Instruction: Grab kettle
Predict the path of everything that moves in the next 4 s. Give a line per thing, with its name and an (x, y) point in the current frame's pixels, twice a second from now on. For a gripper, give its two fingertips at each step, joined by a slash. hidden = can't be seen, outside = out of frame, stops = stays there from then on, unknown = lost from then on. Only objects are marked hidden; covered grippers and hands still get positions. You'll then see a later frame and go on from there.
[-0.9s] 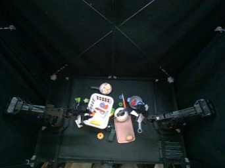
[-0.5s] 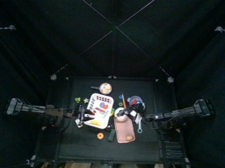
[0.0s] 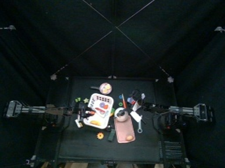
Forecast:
left gripper: (94, 115)/(96, 112) (94, 113)/(95, 110) (91, 114)/(92, 109) (90, 113)/(91, 107) stops
right gripper: (129, 113)/(126, 110) (122, 113)/(120, 108) (121, 114)/(120, 108) (118, 116)/(118, 108) (119, 115)/(118, 108) (119, 114)/(118, 108) (120, 114)/(119, 108) (120, 114)/(119, 108) (119, 113)/(119, 110)

